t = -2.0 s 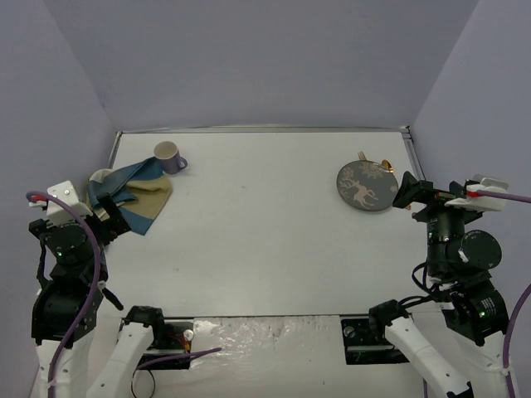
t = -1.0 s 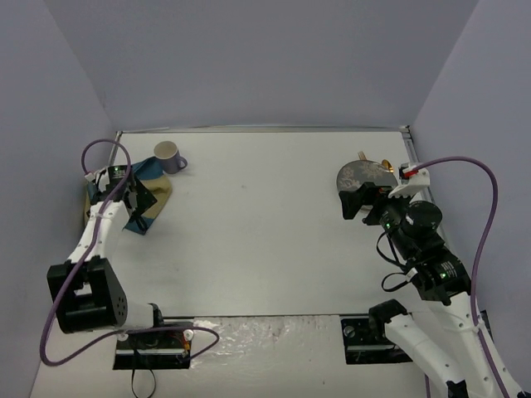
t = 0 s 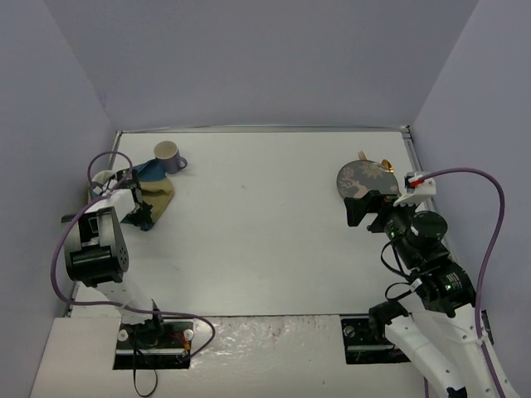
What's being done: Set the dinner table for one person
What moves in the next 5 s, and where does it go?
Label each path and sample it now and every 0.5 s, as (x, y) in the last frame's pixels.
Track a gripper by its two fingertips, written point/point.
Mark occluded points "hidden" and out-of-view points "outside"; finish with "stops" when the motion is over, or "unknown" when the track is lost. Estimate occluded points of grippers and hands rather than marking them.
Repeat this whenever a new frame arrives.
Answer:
blue, tan and white placemat: (132, 195) (195, 215) (256, 227) (265, 225) (265, 224) (265, 224) (262, 226) (243, 226) stops
robot's left gripper: (146, 223)/(146, 223) (213, 220)/(213, 220) (262, 225)/(278, 221) (235, 230)/(262, 224) (226, 255)/(252, 251) (230, 248)/(248, 245) (231, 245)/(231, 245) (187, 205)/(189, 205) (191, 198)/(207, 197) (161, 233)/(188, 223) (170, 248)/(194, 236)
robot's right gripper: (346, 199)/(377, 199) (337, 199)/(367, 199) (322, 207)/(349, 209) (306, 220)/(330, 224) (286, 236)/(312, 237) (289, 232)/(305, 232) (301, 234)/(301, 234) (322, 228)/(322, 228) (317, 237)/(319, 237) (312, 233)/(325, 234) (309, 236)/(329, 237)

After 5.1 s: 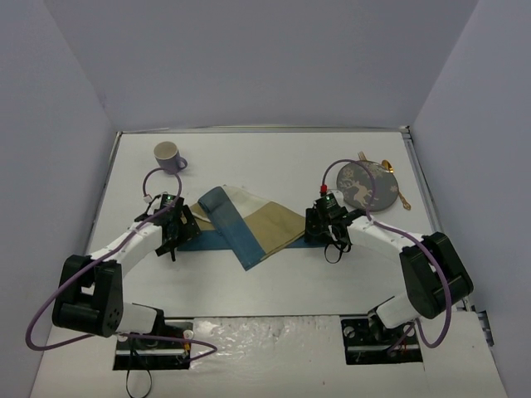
blue, tan and white placemat: (246, 226) (246, 226) (246, 220) (246, 203) (251, 224) (254, 221) (256, 203) (258, 182) (245, 181) (242, 155) (256, 154)
robot's left gripper: (171, 248)/(194, 236) (175, 244)/(190, 236) (185, 239)/(185, 239) (177, 178)/(177, 178) (184, 214)/(184, 214) (186, 191)/(186, 191) (183, 180)/(183, 180) (188, 205)/(188, 205) (173, 145)/(173, 145) (173, 115)/(173, 115) (179, 139)/(179, 139)
robot's right gripper: (310, 239)/(330, 240) (310, 239)/(328, 240) (315, 240)/(318, 240) (315, 193)/(315, 193) (323, 221)/(323, 221) (331, 195)/(331, 195) (334, 189)/(334, 189) (336, 215)/(336, 215) (333, 156)/(333, 156) (330, 132)/(330, 132) (338, 146)/(338, 146)

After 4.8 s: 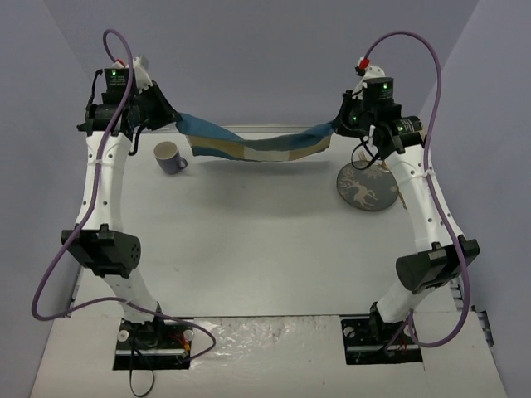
blue, tan and white placemat: (255, 144) (258, 173) (261, 202) (261, 210) (264, 205) (267, 198) (269, 197) (271, 201) (272, 204) stops
robot's left gripper: (180, 117)/(180, 117) (190, 207)/(190, 207) (183, 236)/(193, 231) (195, 201)/(217, 193) (206, 213)/(225, 205) (213, 202)/(230, 192) (213, 203)/(230, 192) (215, 210)/(231, 199) (216, 211)/(233, 201) stops
robot's right gripper: (334, 124)/(334, 124) (336, 210)/(336, 210) (328, 230)/(347, 234) (310, 198)/(327, 199) (305, 209)/(320, 209) (309, 193)/(325, 194) (309, 190)/(326, 190) (316, 194)/(332, 195) (320, 201)/(337, 203) (307, 208)/(324, 211) (312, 213)/(328, 217)

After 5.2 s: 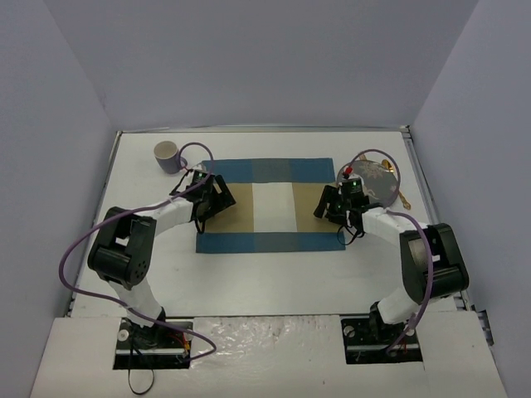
robot's left gripper: (215, 213)/(233, 203) (209, 202)/(233, 194) (187, 192)/(216, 187) (198, 209)/(224, 203) (209, 202)/(233, 197) (212, 199)/(236, 195) (213, 197)/(237, 194) (201, 162)/(229, 158) (152, 191)/(184, 187) (145, 199)/(177, 194) (144, 199)/(176, 194)
robot's right gripper: (316, 214)/(332, 219) (331, 195)/(354, 207) (369, 205)/(383, 226) (370, 202)/(382, 223) (368, 204)/(380, 224) (368, 204)/(380, 224) (368, 204)/(380, 224) (366, 208)/(377, 228) (370, 201)/(377, 221) (374, 191)/(377, 208) (375, 206)/(375, 206)

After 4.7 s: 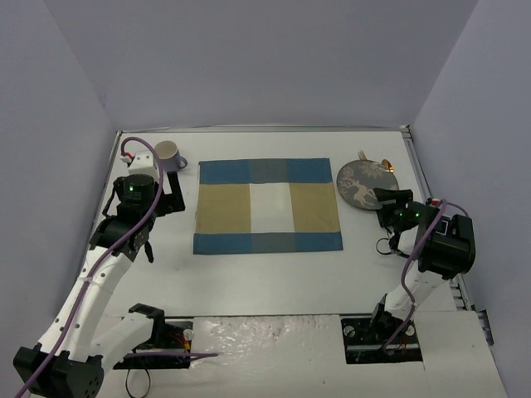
grey reindeer plate: (367, 186) (366, 188) (354, 181) (301, 176) (269, 190) (264, 197) (263, 201) stops
robot's left gripper: (144, 199)/(176, 194) (144, 199)/(176, 194) (144, 199)/(176, 194) (145, 199)/(177, 194) (145, 199)/(177, 194) (145, 199)/(177, 194) (145, 199)/(177, 194) (145, 199)/(177, 194) (147, 195)/(178, 188) (142, 157)/(170, 147) (139, 154)/(160, 147)
robot's right gripper: (375, 192)/(376, 206) (375, 206)/(375, 207) (376, 204)/(376, 204) (327, 185)/(327, 185) (288, 198)/(288, 198) (284, 200)/(284, 200) (284, 207)/(285, 207) (284, 209)/(286, 212) (292, 200)/(310, 210) (328, 176)/(356, 180) (329, 187)/(356, 189)

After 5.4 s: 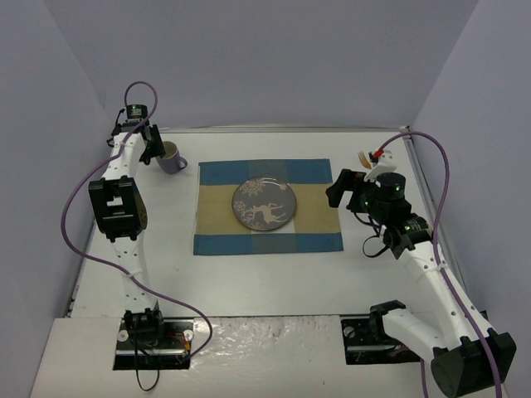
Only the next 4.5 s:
purple mug: (169, 158) (170, 159) (210, 170) (241, 180) (251, 185) (251, 185) (256, 193) (276, 189) (311, 167) (319, 161)
robot's left gripper: (151, 158)/(160, 156) (158, 156)/(158, 156) (196, 154)/(196, 154) (229, 179)/(229, 179) (236, 182)/(236, 182) (236, 182)/(236, 182) (233, 178)/(240, 177) (209, 173)/(227, 170) (153, 197)/(183, 191) (154, 205)/(184, 201)
robot's right gripper: (328, 191)/(356, 193) (326, 190)/(353, 191) (291, 191)/(315, 183) (252, 204)/(272, 189) (253, 205)/(265, 197) (257, 201)/(259, 200) (262, 208)/(263, 207) (281, 204)/(282, 202) (320, 176)/(322, 175) (325, 173)/(327, 172)

